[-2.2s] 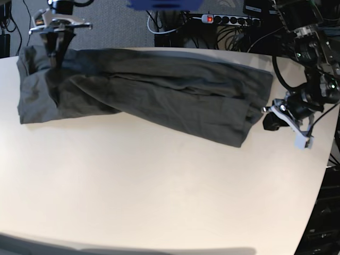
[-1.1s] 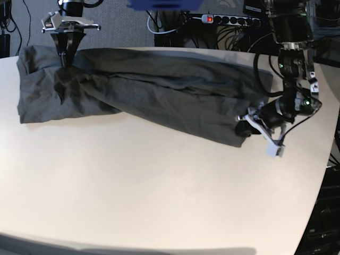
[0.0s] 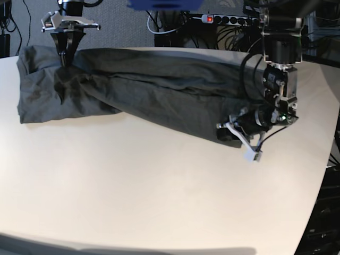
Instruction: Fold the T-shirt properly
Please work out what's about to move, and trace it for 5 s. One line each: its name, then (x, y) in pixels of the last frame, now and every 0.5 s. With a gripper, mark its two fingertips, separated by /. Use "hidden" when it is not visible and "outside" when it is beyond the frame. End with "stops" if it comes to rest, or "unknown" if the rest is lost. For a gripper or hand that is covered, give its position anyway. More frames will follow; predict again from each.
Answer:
dark grey T-shirt: (147, 89) (149, 88) (150, 87) (157, 84) (159, 83) (159, 83) (159, 83) (159, 85) (158, 93) (158, 97) (158, 99)
robot's left gripper: (223, 138)/(221, 138) (236, 129)/(234, 129) (252, 118)/(251, 117) (268, 108)/(267, 108) (271, 108)/(270, 108) (271, 109)/(270, 108) (271, 109)/(270, 109) (270, 109)/(269, 109) (270, 111)/(269, 111) (270, 124)/(269, 123) (266, 136)/(265, 136)
robot's right gripper: (61, 65)/(60, 65) (61, 65)/(61, 65) (61, 66)/(60, 66) (61, 66)/(61, 66) (64, 65)/(63, 65) (57, 61)/(50, 60) (57, 87)/(48, 87) (61, 102)/(60, 102) (58, 119)/(58, 119) (56, 125)/(56, 125) (56, 125)/(56, 125)

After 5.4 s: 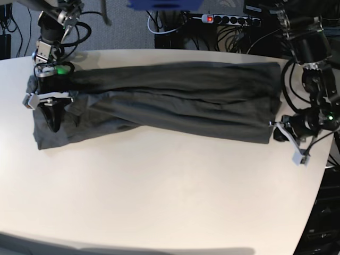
robot's left gripper: (276, 138)/(275, 138) (288, 123)/(287, 123) (295, 105)/(293, 105) (300, 115)/(283, 111) (290, 115)/(274, 111) (289, 119)/(274, 115) (284, 114)/(271, 112) (277, 119)/(264, 117) (276, 118)/(263, 115) (282, 110)/(269, 107) (259, 112)/(246, 107)

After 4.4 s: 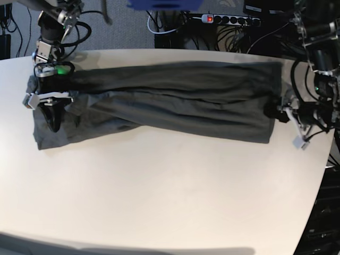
dark grey T-shirt: (158, 101) (158, 101) (158, 101) (156, 101) (154, 101) (146, 101) (150, 105) (140, 105) (125, 103) (126, 104) (139, 105)
robot's left gripper: (280, 113)/(266, 109) (268, 111)/(254, 107) (258, 112)/(246, 108) (252, 106)/(251, 106) (234, 110)/(233, 110) (217, 112)/(216, 112) (241, 125)/(239, 124) (208, 124)/(207, 123) (179, 117)/(178, 116) (212, 136)/(211, 135) (219, 130)/(218, 129)
robot's right gripper: (56, 123)/(56, 123) (56, 123)/(56, 123) (56, 123)/(56, 123) (56, 123)/(56, 123) (58, 124)/(58, 124) (59, 124)/(59, 124) (59, 124)/(59, 124) (59, 124)/(59, 124) (59, 124)/(59, 124) (61, 125)/(61, 125) (63, 126)/(63, 126)

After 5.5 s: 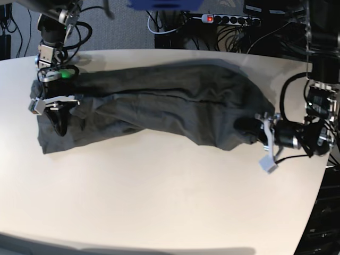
dark grey T-shirt: (152, 107) (140, 107) (127, 106) (115, 106) (116, 105) (116, 105) (116, 105) (116, 105) (118, 99) (120, 97) (120, 97)
robot's left gripper: (236, 129)/(235, 128) (219, 142)/(218, 142) (180, 124)/(179, 125) (144, 120)/(143, 120) (143, 117)/(141, 118) (140, 116)/(129, 121) (170, 132)/(168, 133) (152, 114)/(150, 115) (109, 104)/(107, 105) (143, 117)/(141, 118) (134, 105)/(132, 106)

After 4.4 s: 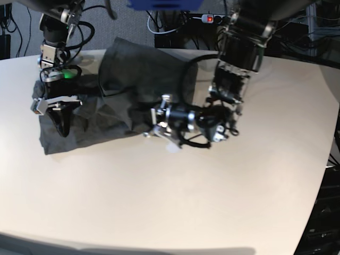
dark grey T-shirt: (120, 97) (120, 97) (120, 97) (121, 97) (121, 97) (121, 97) (121, 97) (121, 97) (123, 97) (127, 96) (132, 95)
robot's left gripper: (134, 115)/(132, 117) (135, 111)/(133, 112) (161, 104)/(159, 104) (166, 111)/(164, 112) (152, 112)/(150, 114) (158, 110)/(156, 111) (168, 110)/(166, 111) (160, 100)/(157, 101) (166, 94)/(164, 95) (182, 94)/(180, 94) (183, 93)/(181, 93)
robot's right gripper: (68, 127)/(68, 127) (70, 127)/(70, 127) (70, 127)/(70, 127) (70, 127)/(70, 127) (70, 127)/(70, 127) (70, 127)/(70, 127) (70, 128)/(70, 128) (70, 128)/(70, 128) (70, 128)/(70, 128) (74, 129)/(72, 129) (79, 112)/(68, 115)

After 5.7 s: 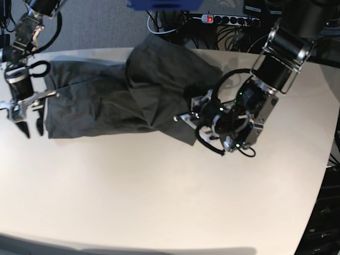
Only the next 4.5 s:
dark grey T-shirt: (139, 94) (144, 94) (146, 94) (147, 94) (148, 94) (148, 94) (148, 94) (151, 94) (154, 95) (154, 95)
robot's left gripper: (195, 95)/(193, 95) (201, 97)/(199, 98) (205, 97)/(204, 97) (207, 98)/(206, 98) (206, 98)/(205, 99) (206, 97)/(205, 97) (206, 97)/(205, 97) (214, 101)/(213, 102) (209, 128)/(207, 129) (185, 111)/(183, 111)
robot's right gripper: (40, 134)/(29, 136) (23, 129)/(12, 129) (25, 113)/(15, 113) (33, 108)/(22, 108) (47, 111)/(35, 113) (55, 109)/(44, 111) (70, 108)/(59, 110) (74, 109)/(64, 110) stops

